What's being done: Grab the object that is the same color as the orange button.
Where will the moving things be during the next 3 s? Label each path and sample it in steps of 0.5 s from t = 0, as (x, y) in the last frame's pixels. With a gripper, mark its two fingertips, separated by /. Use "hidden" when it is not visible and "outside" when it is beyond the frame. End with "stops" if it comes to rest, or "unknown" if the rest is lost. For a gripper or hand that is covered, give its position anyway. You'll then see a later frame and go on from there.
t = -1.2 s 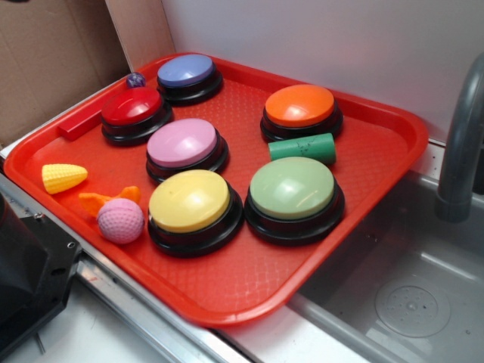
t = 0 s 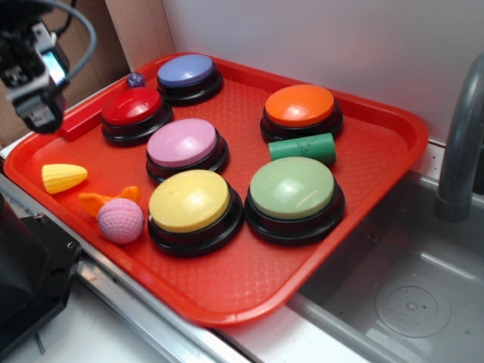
orange plastic toy: (109, 202) (109, 202) (110, 201) (111, 191) (103, 183) (80, 167) (60, 113)
robot's right gripper: (67, 84)/(67, 115) (100, 144)/(101, 178) (121, 172)/(119, 208) (133, 189)/(129, 223) (136, 196)/(134, 216) (109, 186)/(110, 201) (79, 89)/(93, 98)

